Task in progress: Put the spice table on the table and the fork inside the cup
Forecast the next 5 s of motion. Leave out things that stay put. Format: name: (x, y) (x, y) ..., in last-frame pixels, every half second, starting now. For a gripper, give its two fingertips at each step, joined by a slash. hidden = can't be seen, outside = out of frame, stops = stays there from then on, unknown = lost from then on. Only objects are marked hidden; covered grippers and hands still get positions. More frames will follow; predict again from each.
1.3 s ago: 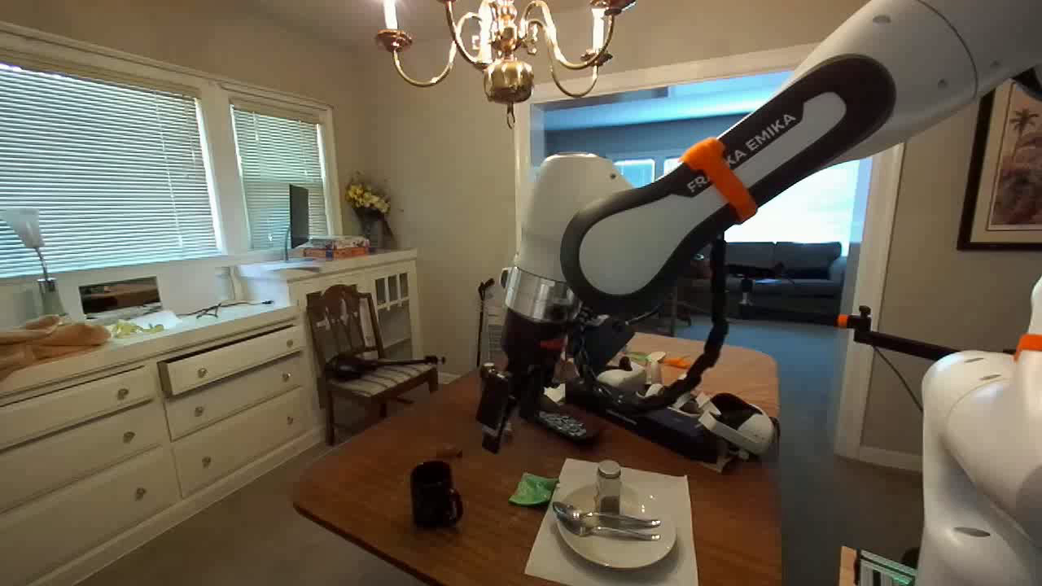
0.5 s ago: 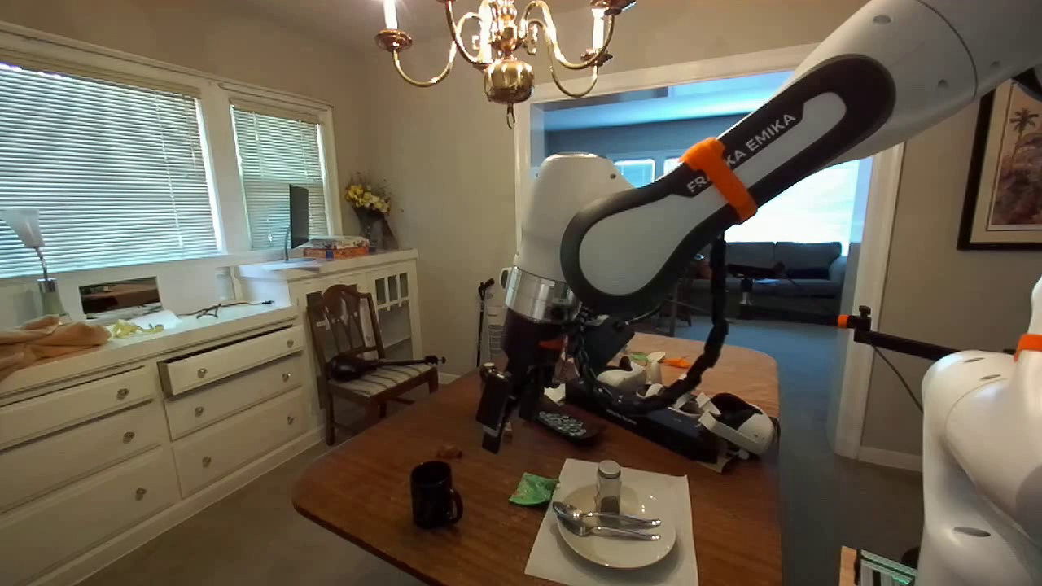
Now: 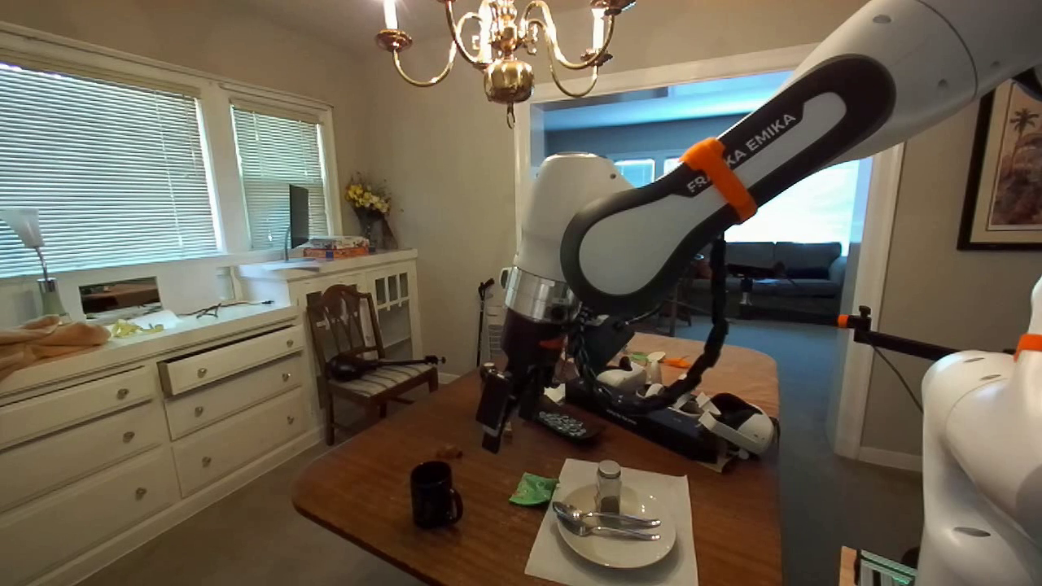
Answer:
gripper: (524, 419)/(493, 448) (525, 409)/(495, 437) (551, 382)/(533, 402) (604, 379)/(594, 397) (604, 378)/(594, 397) (639, 410)/(630, 430) (673, 441)/(662, 462) (684, 466)/(672, 489) (673, 470)/(658, 494) (640, 463)/(621, 484) (633, 462)/(617, 484)

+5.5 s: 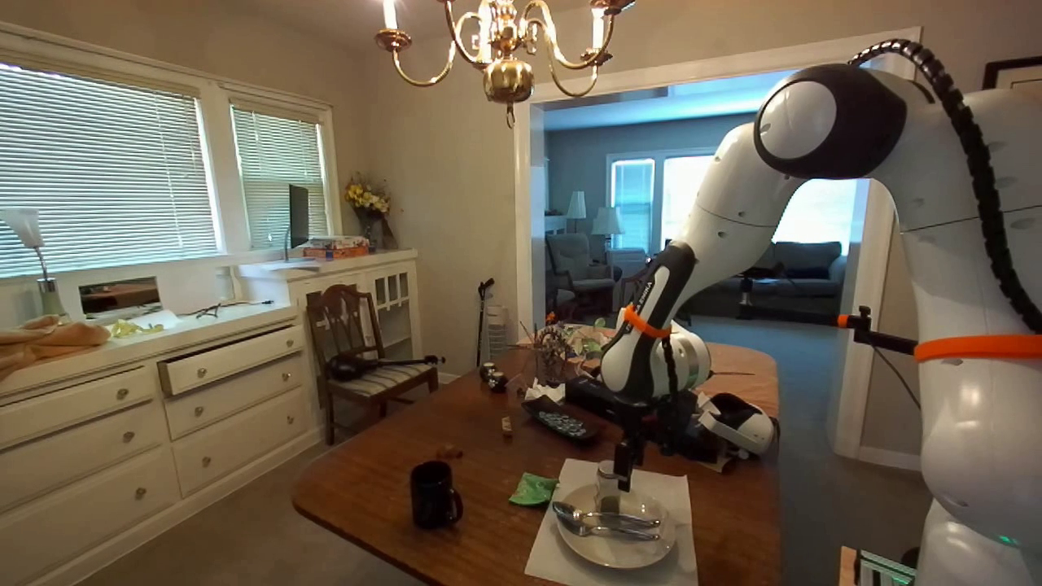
glass spice shaker: (609, 490) (609, 490) (609, 490) (609, 490) (609, 490) (609, 490) (608, 489) (607, 488) (605, 479) (602, 466) (601, 449)
gripper: (636, 465)/(625, 489) (636, 462)/(630, 489) (623, 464)/(633, 493) (611, 466)/(622, 495) (596, 474)/(608, 504) (590, 482)/(595, 498) (588, 470)/(596, 500) (595, 467)/(602, 499) (609, 475)/(615, 498) (607, 478)/(612, 496) (608, 444)/(608, 461)

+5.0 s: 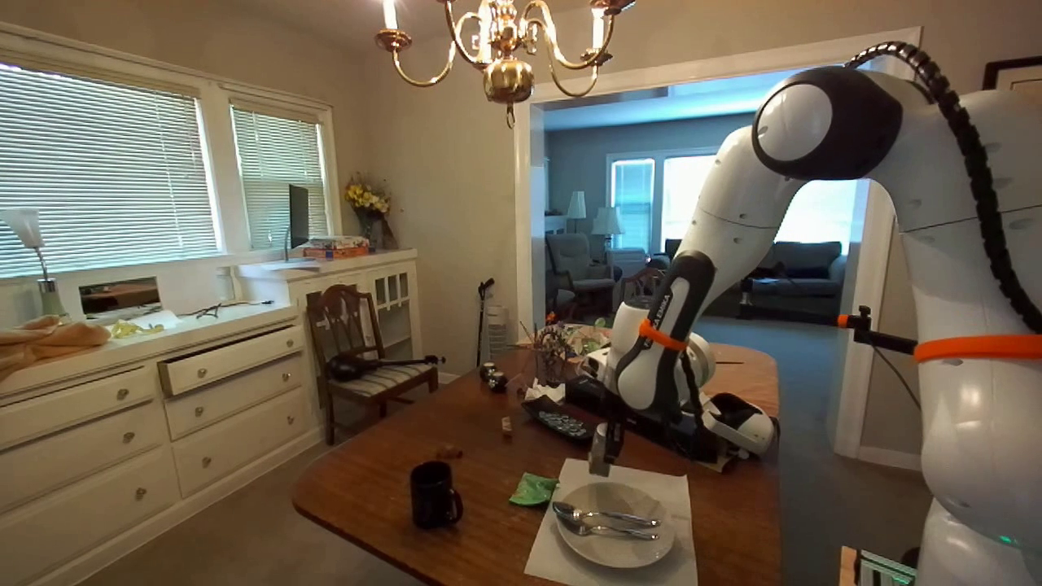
glass spice shaker: (601, 449) (618, 417) (624, 409) (624, 431) (624, 436) stops
gripper: (608, 444)/(608, 461) (629, 415)/(621, 425) (637, 409)/(625, 415) (636, 433)/(622, 439) (635, 440)/(621, 446) (637, 441)/(622, 448) (637, 436)/(611, 449) (638, 430)/(612, 446) (633, 447)/(618, 470) (648, 468)/(653, 494) (642, 473)/(662, 500)

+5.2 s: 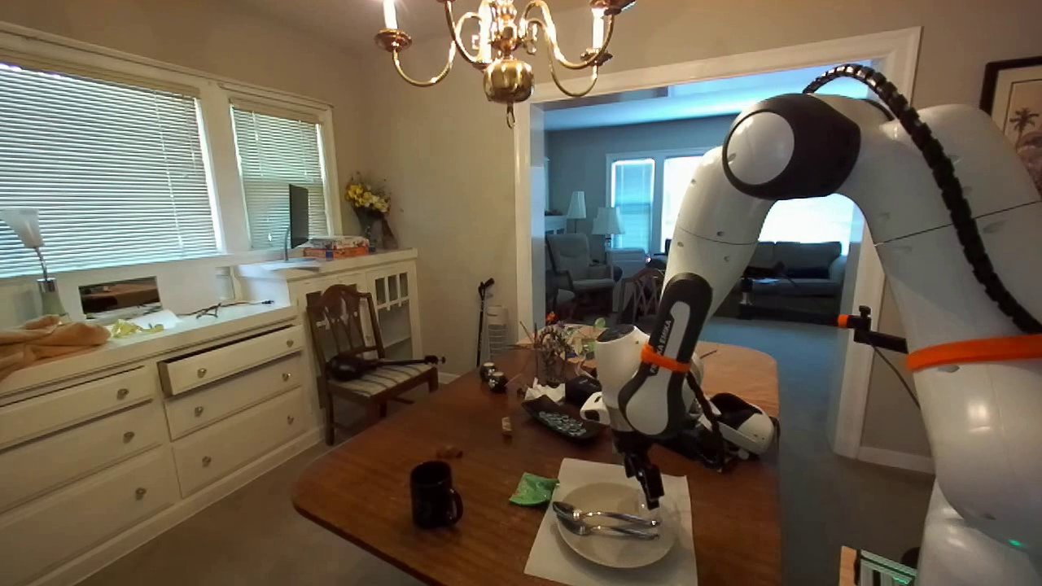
metal spoon: (602, 516) (602, 516) (601, 512) (596, 506) (577, 482) (534, 435) (518, 439) (517, 432) (504, 422) (493, 427) (474, 437)
gripper: (632, 476)/(653, 505) (622, 489)/(639, 522) (616, 502)/(623, 520) (611, 509)/(614, 515) (594, 485)/(596, 492) (548, 435)/(549, 442) (534, 441)/(535, 447) (534, 430)/(535, 436) (524, 417)/(525, 423) (515, 416)/(518, 422) (496, 426)/(500, 431)

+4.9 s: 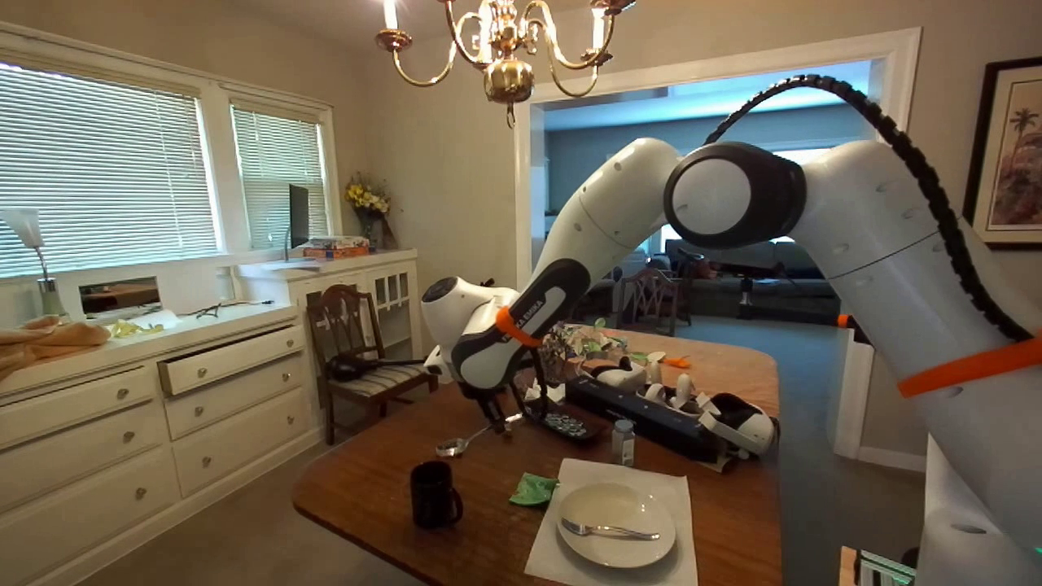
metal spoon: (475, 436) (467, 443) (462, 444) (457, 449) (448, 455) (448, 458) (449, 459) (451, 464) stops
gripper: (498, 424)/(501, 429) (490, 426)/(494, 431) (485, 422)/(489, 425) (479, 424)/(484, 427) (464, 430)/(469, 434) (466, 425)/(471, 428) (464, 429)/(469, 432) (463, 438)/(468, 440) (462, 443)/(468, 444) (454, 438)/(475, 442) (439, 423)/(469, 433)

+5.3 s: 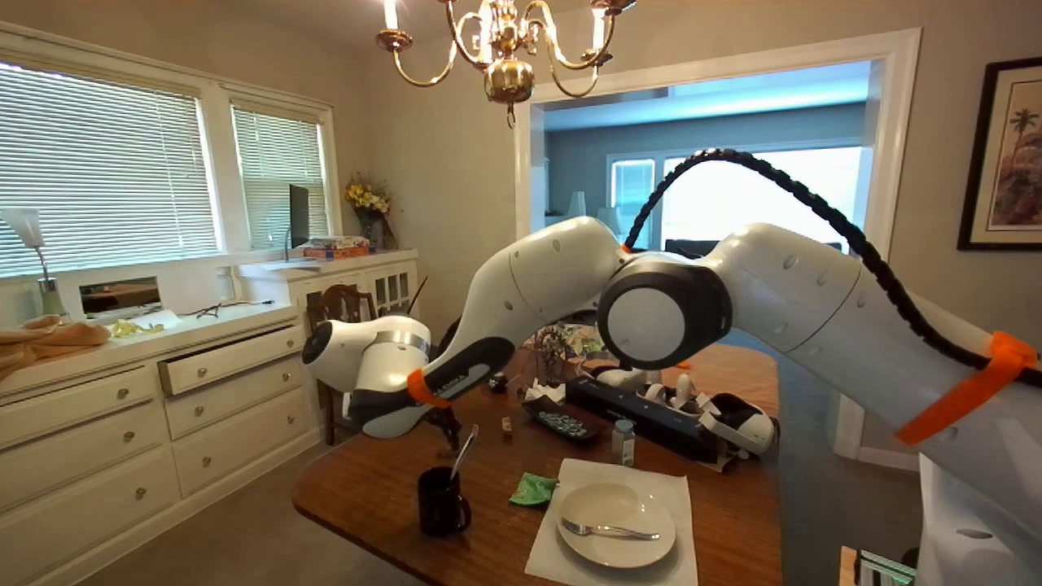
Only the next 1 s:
gripper: (430, 410)/(458, 426) (434, 391)/(453, 418) (445, 382)/(452, 416)

